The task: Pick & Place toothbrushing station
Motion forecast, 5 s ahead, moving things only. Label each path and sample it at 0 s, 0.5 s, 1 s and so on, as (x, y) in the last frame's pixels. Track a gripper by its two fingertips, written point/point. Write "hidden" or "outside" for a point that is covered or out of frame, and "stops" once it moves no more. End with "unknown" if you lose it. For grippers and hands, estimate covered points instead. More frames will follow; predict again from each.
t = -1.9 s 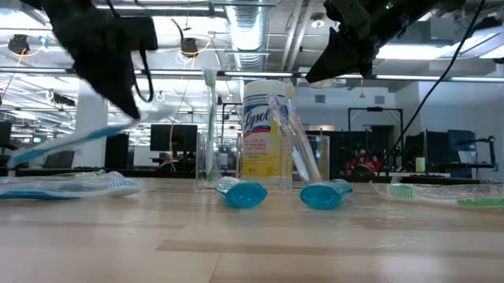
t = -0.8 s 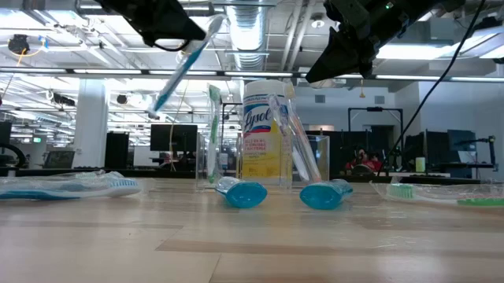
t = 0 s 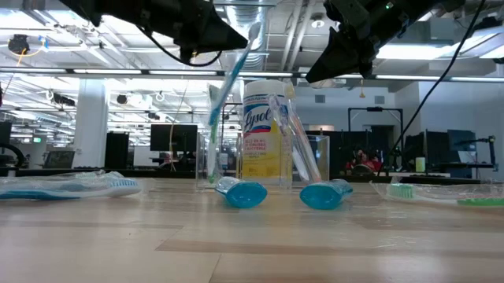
wrapped blue toothbrush: (234, 75) (246, 83) (226, 98) (225, 119) (225, 126) (224, 131) (227, 133) (235, 134) stops
wrapped green toothbrush: (213, 134) (213, 134) (213, 134) (218, 134) (220, 134) (222, 134) (225, 135) (229, 137) stops
robot's left gripper: (247, 43)/(247, 43) (255, 56)/(255, 56) (229, 69)/(229, 69) (232, 87)/(232, 87) (231, 98)/(231, 98) (230, 105)/(230, 105) (228, 105)/(231, 101) (206, 85)/(208, 79) (192, 98)/(193, 91) stops
robot's right gripper: (307, 80)/(307, 80) (307, 80)/(307, 80) (307, 80)/(307, 80) (307, 81)/(307, 81) (307, 81)/(307, 81) (307, 81)/(307, 81) (307, 81)/(307, 81) (307, 82)/(307, 82) (307, 82)/(307, 82) (332, 126)/(332, 126) (344, 154)/(344, 154)

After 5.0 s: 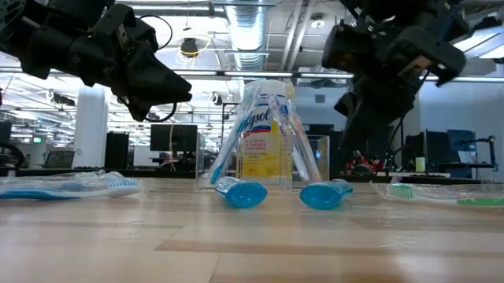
small blue mouthwash bottle: (326, 193) (326, 193) (325, 194) (322, 194) (320, 194) (319, 194) (319, 194) (319, 194) (320, 194) (318, 190) (310, 183)
robot's right gripper: (344, 154)/(344, 154) (354, 175)/(348, 176) (350, 177)/(338, 175) (343, 199)/(330, 193) (344, 183)/(334, 182) (325, 163)/(338, 180) (309, 155)/(334, 178) (302, 189)/(332, 212) (302, 194)/(331, 215) (311, 203)/(322, 211) (308, 194)/(316, 201)

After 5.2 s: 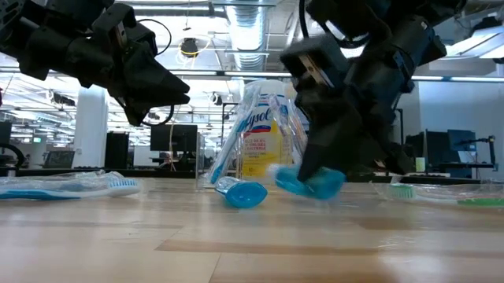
small blue mouthwash bottle: (307, 181) (267, 131) (228, 81) (206, 48) (201, 39) (199, 36) (197, 35) (197, 37) (198, 46) (203, 60) (222, 78)
robot's left gripper: (189, 99)/(189, 90) (194, 79)/(193, 69) (197, 42)/(193, 30) (197, 30)/(194, 17) (196, 17)/(191, 3) (201, 29)/outside (200, 28)/(192, 2) (199, 21)/(195, 10) (199, 26)/(195, 16) (202, 39)/(198, 29) (221, 47)/(220, 39)
robot's right gripper: (302, 183)/(310, 190) (262, 126)/(268, 135) (220, 76)/(225, 85) (202, 43)/(206, 52) (200, 43)/(204, 52) (196, 35)/(200, 45) (194, 36)/(198, 45) (194, 35)/(199, 46) (203, 49)/(212, 70) (232, 67)/(240, 82) (261, 50)/(267, 59)

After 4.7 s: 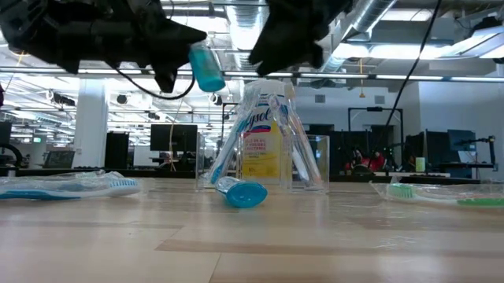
small blue mouthwash bottle: (205, 65) (233, 86) (258, 111) (256, 124) (254, 135) (253, 138) (252, 146) (250, 153) stops
robot's left gripper: (209, 47)/(207, 38) (237, 67)/(237, 61) (263, 91)/(265, 86) (261, 107)/(264, 102) (262, 112)/(264, 109) (262, 111)/(264, 108) (262, 121)/(263, 119) (261, 122)/(264, 119) (264, 114)/(266, 111) (262, 84)/(262, 77) (231, 95)/(219, 90)
robot's right gripper: (251, 63)/(257, 73) (268, 57)/(273, 64) (297, 75)/(303, 77) stops

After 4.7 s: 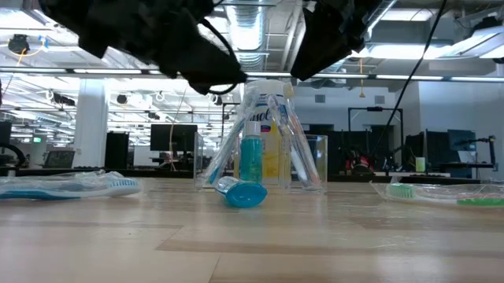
small blue mouthwash bottle: (241, 193) (241, 193) (241, 193) (241, 193) (240, 192) (238, 192) (235, 191) (232, 191) (222, 190) (190, 184) (186, 146)
robot's left gripper: (247, 78)/(241, 70) (229, 125)/(218, 126) (252, 146)/(240, 156) (247, 144)/(231, 154) (243, 164)/(223, 177) (254, 187)/(226, 206) (239, 202)/(216, 214) (233, 208)/(212, 219) (224, 213)/(205, 223) (200, 200)/(183, 206) (202, 163)/(191, 164)

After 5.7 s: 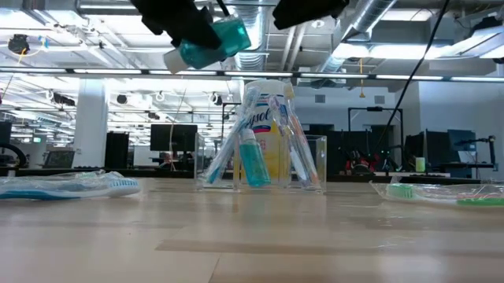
small blue mouthwash bottle: (210, 46) (217, 46) (224, 38) (231, 30) (238, 21) (241, 22) (251, 22) (259, 9) hidden hidden hidden
robot's left gripper: (224, 58)/(218, 50) (230, 59)/(226, 51) (244, 45)/(241, 36) (252, 26)/(248, 15) (252, 26)/(248, 15) (254, 27)/(247, 11) (237, 14)/(230, 1) (210, 14)/(204, 2) outside outside outside
robot's right gripper: (275, 20)/(276, 28) (264, 3)/(265, 12) (262, 1)/(264, 14) (259, 6)/(262, 16) (256, 1)/(256, 6) (262, 1)/(261, 6) (268, 6)/(268, 10) outside outside outside outside

